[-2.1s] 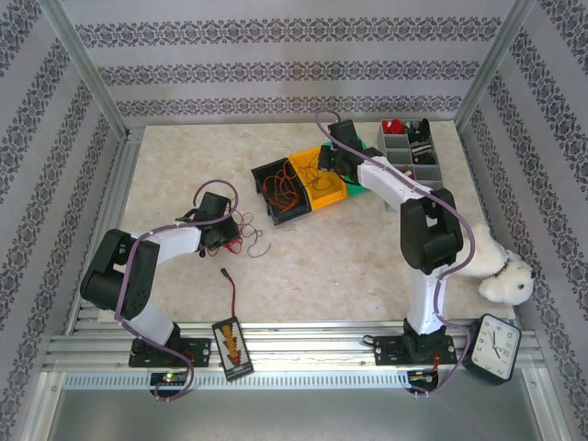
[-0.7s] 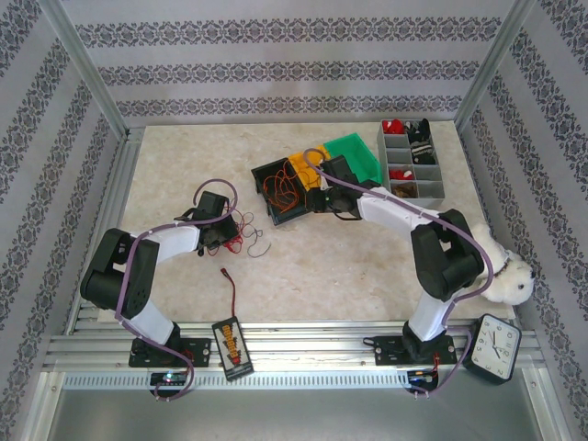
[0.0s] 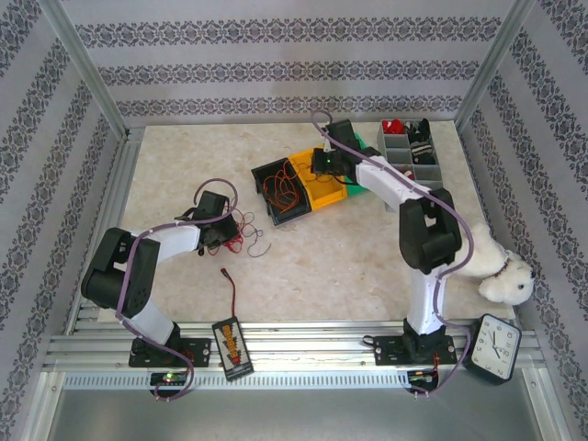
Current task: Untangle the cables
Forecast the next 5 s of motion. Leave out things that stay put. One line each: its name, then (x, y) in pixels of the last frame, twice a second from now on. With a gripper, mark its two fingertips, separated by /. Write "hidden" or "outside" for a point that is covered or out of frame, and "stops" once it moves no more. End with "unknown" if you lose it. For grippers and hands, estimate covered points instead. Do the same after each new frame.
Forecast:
thin dark cable: (251, 239) (252, 238) (252, 238) (254, 239) (257, 240) (257, 240) (257, 239) (256, 238) (286, 226) (381, 226) (374, 206)
robot's right gripper: (316, 163)/(317, 163) (316, 181)/(317, 182) (316, 161)/(327, 164) (282, 210)/(293, 207) (264, 235)/(273, 230) (266, 239)/(272, 235) (262, 239)/(268, 235) (264, 237)/(264, 237) (317, 210)/(318, 210) (405, 203)/(405, 203) (401, 193)/(402, 193)

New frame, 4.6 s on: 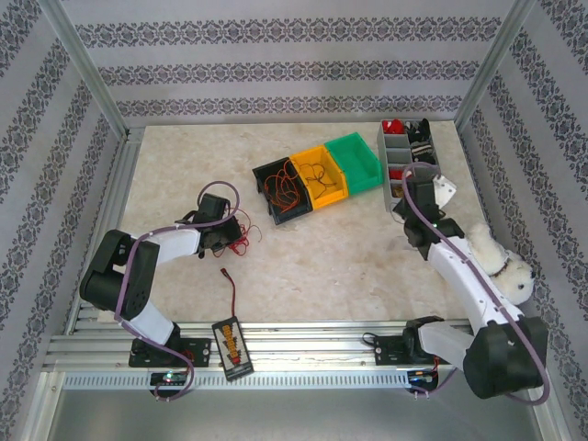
black bin: (282, 191) (282, 191) (282, 191) (282, 191) (282, 191) (282, 191) (275, 190) (263, 189) (255, 188) stops
yellow bin: (319, 177) (319, 177) (319, 177) (319, 177) (319, 177) (319, 177) (313, 179) (303, 182) (296, 184) stops
green bin: (354, 164) (354, 164) (354, 164) (354, 164) (354, 164) (354, 164) (349, 168) (341, 175) (336, 179) stops
orange cable: (282, 188) (282, 188) (282, 188) (282, 188) (282, 188) (282, 188) (275, 188) (264, 187) (256, 186) stops
thin dark cable: (317, 178) (317, 178) (317, 178) (317, 178) (317, 178) (317, 178) (311, 180) (301, 183) (295, 185) stops
thin dark cable: (402, 227) (366, 201) (342, 184) (322, 171) (320, 172) (319, 174) (312, 176) (303, 179) (297, 181) stops
thin red cable: (240, 233) (240, 233) (240, 233) (240, 232) (241, 232) (241, 232) (240, 235) (238, 240) (245, 243) (262, 241) (273, 239)
thin red cable: (238, 244) (238, 244) (238, 244) (238, 243) (239, 243) (239, 242) (238, 245) (236, 251) (242, 255) (259, 253) (261, 252)
thin red cable: (236, 238) (236, 238) (236, 237) (237, 236) (238, 235) (239, 235) (237, 238) (235, 243) (242, 247) (261, 245) (262, 244)
thin red cable: (231, 243) (231, 243) (231, 243) (231, 243) (232, 242) (232, 241) (231, 244) (229, 249) (235, 252) (253, 249) (254, 248)
robot's left gripper: (235, 235)/(236, 234) (235, 235)/(236, 234) (235, 235)/(236, 234) (236, 234)/(237, 234) (237, 234)/(238, 233) (237, 233)/(238, 233) (233, 232)/(234, 232) (226, 243)/(227, 242) (248, 244)/(249, 244) (263, 241)/(273, 240) (261, 241)/(271, 240)
robot's right gripper: (417, 203)/(418, 204) (393, 180)/(393, 181) (360, 135)/(360, 135) (334, 136)/(335, 136) (317, 150)/(324, 151) (330, 152)/(343, 155) (330, 164)/(341, 167) (310, 176)/(320, 178) (318, 185)/(331, 186) (288, 247)/(299, 242) (293, 243)/(293, 243)

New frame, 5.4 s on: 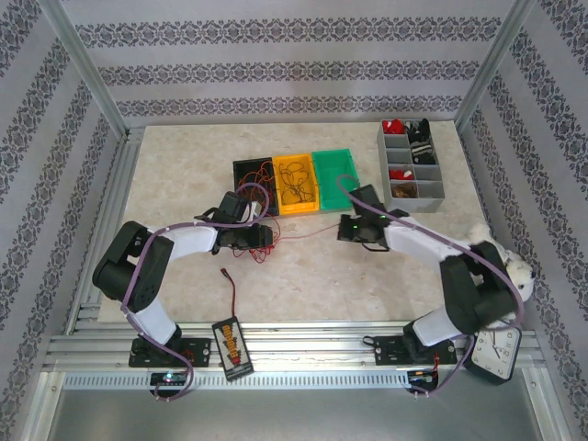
thin red cable: (285, 237) (321, 239) (350, 237) (353, 215) (351, 184) (349, 153) (343, 158) (336, 172) (333, 178) stops
thin red cable: (260, 252) (260, 252) (256, 249) (253, 249) (249, 248) (245, 247) (244, 247) (244, 247) (246, 248) (255, 254) (276, 266)
thin red cable: (262, 243) (262, 243) (259, 241) (256, 240) (253, 239) (250, 238) (249, 238) (249, 238) (251, 239) (263, 244) (285, 253)
thin red cable: (254, 248) (254, 248) (250, 247) (248, 247) (244, 246) (241, 245) (241, 245) (241, 245) (242, 246) (251, 251) (271, 260)
robot's left gripper: (260, 241)/(270, 240) (260, 241)/(269, 240) (258, 239)/(267, 238) (244, 236)/(252, 235) (248, 235)/(249, 235) (248, 236)/(250, 235) (248, 236)/(250, 235) (249, 236)/(250, 235) (250, 235)/(251, 235) (266, 245)/(268, 245) (285, 252)/(298, 257)
robot's right gripper: (344, 230)/(345, 231) (418, 231)/(419, 231) (464, 239)/(464, 240) (464, 234)/(464, 235) (426, 173)/(427, 174) (403, 124)/(403, 125) (357, 136)/(357, 136) (345, 148)/(345, 148) (333, 158)/(345, 161) (332, 151)/(345, 155) (328, 199)/(341, 200)

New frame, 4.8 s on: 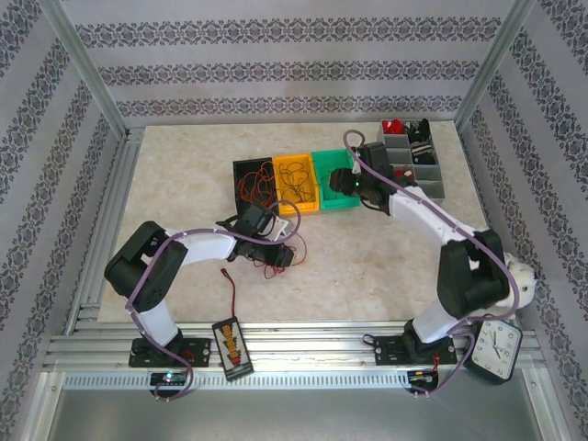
thin red cable: (275, 267) (277, 263) (278, 262) (281, 259) (283, 256) (298, 255) (332, 247) (318, 251) (296, 257) (288, 259) (288, 260)
thin red cable: (286, 255) (284, 250) (285, 249) (289, 248) (293, 247) (315, 240) (341, 237) (360, 236) (379, 236) (376, 234) (360, 231)
thin red cable: (271, 262) (272, 258) (273, 256) (275, 255) (277, 254) (287, 252) (301, 247) (302, 244) (300, 242) (297, 240) (293, 239)
robot's left gripper: (284, 258)/(291, 260) (278, 245)/(295, 250) (276, 247)/(292, 251) (277, 249)/(291, 252) (276, 254)/(290, 256) (280, 250)/(293, 252) (280, 249)/(292, 251) (277, 247)/(289, 248) (269, 243)/(282, 243) (260, 239)/(274, 237) (256, 238)/(269, 236)
robot's right gripper: (334, 180)/(348, 182) (305, 231)/(318, 230) (292, 237)/(302, 236) (296, 234)/(299, 233) (321, 224)/(321, 224) (367, 216)/(367, 216) (411, 212)/(411, 212) (439, 219)/(440, 220) (455, 227)/(456, 228) (468, 238)/(468, 238) (416, 237)/(417, 237)

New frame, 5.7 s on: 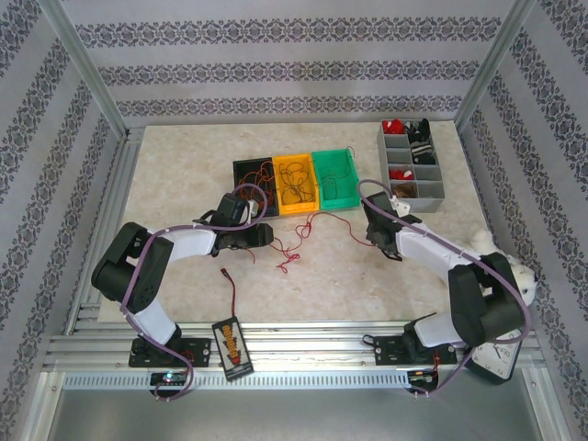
thin red cable: (288, 260) (288, 260) (288, 261) (323, 243) (347, 220) (341, 189) (337, 178) (332, 185) stops
thin red cable: (338, 226) (348, 228) (349, 228) (350, 228) (353, 228) (360, 228) (363, 228) stops
robot's right gripper: (379, 232)/(392, 237) (322, 220)/(340, 217) (284, 259)/(297, 250) (313, 247)/(314, 246) (363, 228)/(364, 229) (359, 196)/(360, 197) (340, 169)/(352, 174) (319, 211)/(332, 212) (323, 223)/(332, 224) (320, 217)/(328, 218) (323, 216)/(326, 216)

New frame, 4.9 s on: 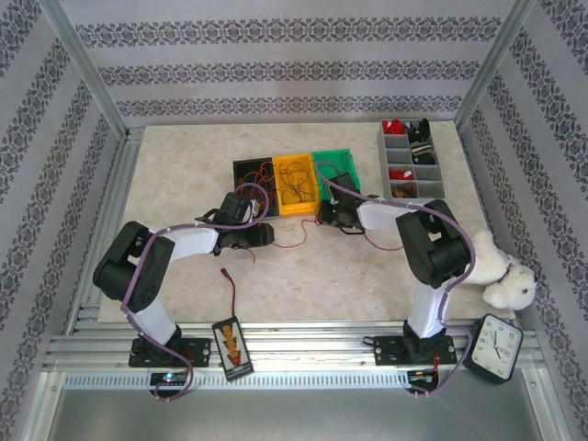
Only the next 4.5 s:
thin red cable: (363, 229) (380, 231) (389, 212) (361, 172) (328, 139) (328, 148) (336, 162) (339, 172) (335, 178) (333, 180)
robot's left gripper: (256, 238)/(270, 236) (256, 238)/(269, 236) (255, 240)/(261, 239) stops
robot's right gripper: (322, 216)/(326, 217) (347, 214)/(347, 214) (377, 195)/(377, 195) (344, 155)/(345, 155) (315, 127)/(316, 127) (313, 138)/(313, 139) (336, 157)/(337, 158) (348, 171)/(348, 171) (337, 173)/(338, 173) (330, 184)/(330, 184)

